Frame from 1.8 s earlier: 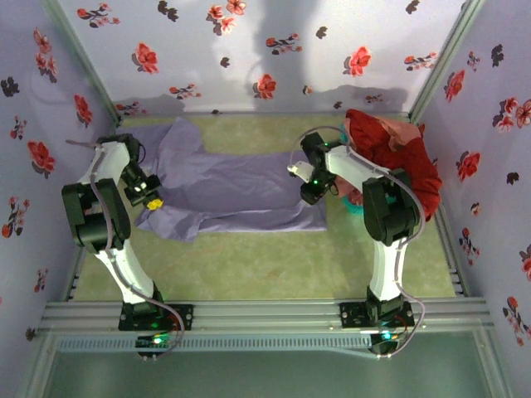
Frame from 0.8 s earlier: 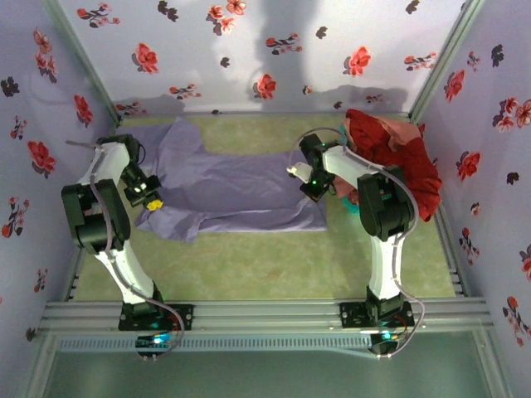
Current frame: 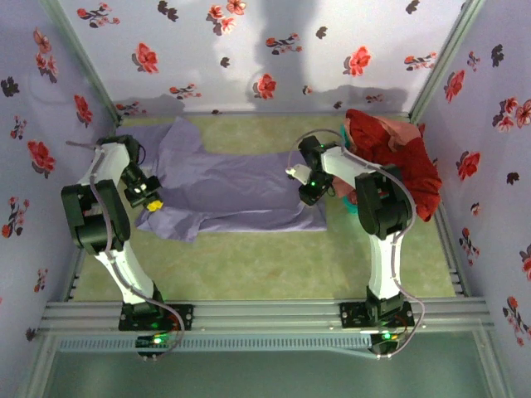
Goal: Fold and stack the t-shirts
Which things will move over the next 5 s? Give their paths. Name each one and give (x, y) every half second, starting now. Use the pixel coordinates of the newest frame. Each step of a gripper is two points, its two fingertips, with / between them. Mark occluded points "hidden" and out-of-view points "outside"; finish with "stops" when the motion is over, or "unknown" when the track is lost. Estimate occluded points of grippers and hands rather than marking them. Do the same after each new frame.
robot's left gripper: (158, 208)/(158, 208) (158, 208)/(158, 208) (158, 209)/(158, 208) (160, 208)/(160, 207) (161, 207)/(161, 206) (154, 204)/(161, 200) (144, 209)/(154, 203) (149, 223)/(158, 218) (155, 224)/(159, 222) (158, 215)/(159, 214) (167, 189)/(168, 188)
robot's right gripper: (308, 202)/(314, 196) (312, 200)/(312, 200) (324, 205)/(324, 204) (325, 209)/(326, 209) (325, 209)/(326, 208) (321, 211)/(329, 205) (303, 196)/(315, 190) (257, 205)/(271, 205) (221, 221)/(235, 223) (201, 222)/(214, 227) (221, 209)/(233, 215)

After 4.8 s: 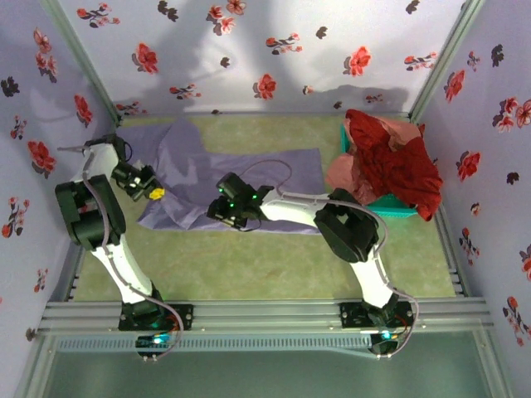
robot's left gripper: (162, 195)/(162, 194) (173, 174)/(176, 166) (168, 193)/(174, 179) (171, 201)/(177, 185) (173, 192)/(179, 176) (177, 165)/(182, 150) (171, 160)/(178, 145) (156, 197)/(167, 188) (147, 203)/(158, 197) (148, 204)/(158, 200) (149, 206)/(154, 204)
robot's right gripper: (212, 216)/(224, 221) (232, 207)/(245, 211) (244, 205)/(257, 209) (246, 203)/(260, 207) (247, 203)/(261, 207) (254, 205)/(268, 210) (259, 205)/(273, 210) (269, 211)/(283, 215) (273, 217)/(288, 221) stops

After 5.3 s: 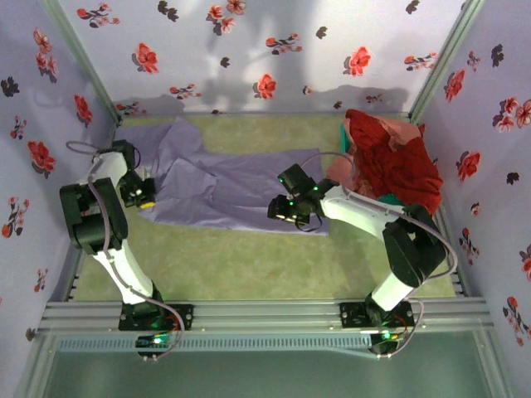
purple t-shirt: (230, 186) (229, 187) (229, 187) (229, 189) (230, 190) (230, 197) (231, 213) (231, 220) stops
robot's left gripper: (150, 205)/(151, 205) (140, 219)/(140, 219) (133, 232)/(145, 226) (165, 202)/(166, 201) (179, 216)/(179, 215) (179, 223)/(179, 223) (176, 247)/(177, 247) (157, 214)/(164, 207) (161, 152)/(172, 145) (176, 139)/(187, 135) (186, 148)/(190, 147)
robot's right gripper: (273, 215)/(287, 219) (289, 221)/(303, 227) (288, 216)/(302, 221) (277, 209)/(288, 212) (280, 217)/(281, 217) (285, 228)/(285, 228) (287, 249)/(287, 249) (297, 239)/(306, 241) (299, 210)/(310, 213) (297, 198)/(307, 201) (303, 200)/(314, 203)

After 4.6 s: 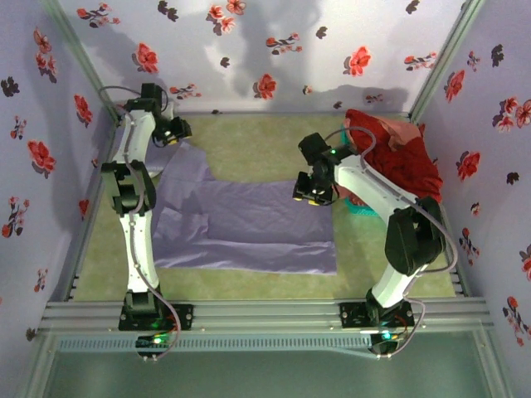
robot's left gripper: (178, 141)/(188, 137) (189, 149)/(189, 148) (183, 151)/(192, 150) (182, 152)/(192, 153) (184, 147)/(189, 149) (183, 150)/(190, 153) (181, 149)/(185, 150) (183, 151)/(183, 151) (176, 150)/(177, 150) (174, 160)/(175, 160) (172, 166)/(172, 166)
robot's right gripper: (299, 198)/(310, 201) (303, 200)/(314, 203) (306, 201)/(317, 205) (306, 201)/(317, 205) (306, 201)/(317, 205) (308, 201)/(319, 205) (309, 200)/(320, 204) (310, 202)/(321, 205) (310, 201)/(321, 205) (311, 188)/(322, 190) (304, 175)/(315, 177)

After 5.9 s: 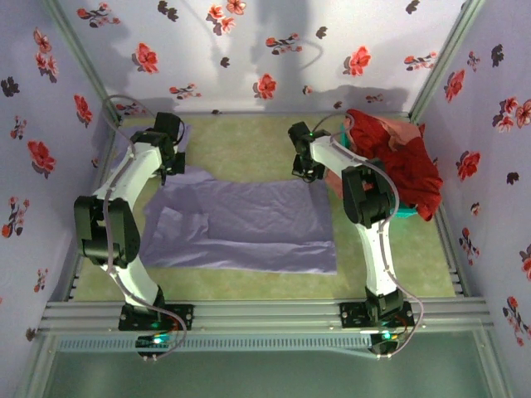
purple t-shirt: (233, 223) (233, 223) (234, 227) (236, 233) (237, 238) stops
robot's left gripper: (169, 169)/(169, 169) (160, 167)/(160, 167) (145, 183)/(146, 183) (143, 212)/(143, 212) (145, 227)/(145, 227) (144, 242)/(156, 241) (185, 220)/(198, 216) (183, 216)/(193, 214) (188, 227)/(188, 227) (192, 254)/(193, 254) (193, 238)/(196, 237)
robot's right gripper: (308, 177)/(309, 178) (311, 176)/(312, 176) (317, 202)/(317, 202) (321, 227)/(321, 227) (320, 229)/(333, 232) (319, 221)/(333, 223) (321, 220)/(334, 222) (324, 218)/(339, 221) (325, 217)/(339, 220) (325, 223)/(339, 226) (324, 223)/(338, 226)

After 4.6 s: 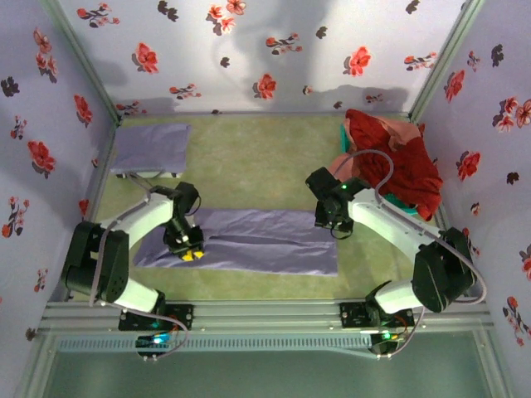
purple t-shirt: (237, 240) (237, 240) (237, 240) (237, 240) (237, 240) (238, 240) (245, 237) (270, 223) (284, 215) stops
robot's left gripper: (193, 258)/(199, 256) (191, 233)/(191, 233) (184, 240)/(185, 240) (182, 257)/(183, 257) (187, 248)/(187, 247) (182, 240)/(183, 240) (187, 234)/(188, 234) (227, 188)/(227, 188) (259, 162)/(260, 161) (237, 172)/(237, 172) (236, 180)/(237, 180)
robot's right gripper: (325, 222)/(339, 225) (324, 223)/(338, 226) (323, 222)/(337, 225) (314, 226)/(327, 228) (307, 228)/(313, 228) (310, 239)/(311, 239) (316, 246)/(316, 246) (324, 256)/(325, 257) (323, 260)/(324, 260) (320, 259)/(321, 259) (316, 260)/(317, 260)

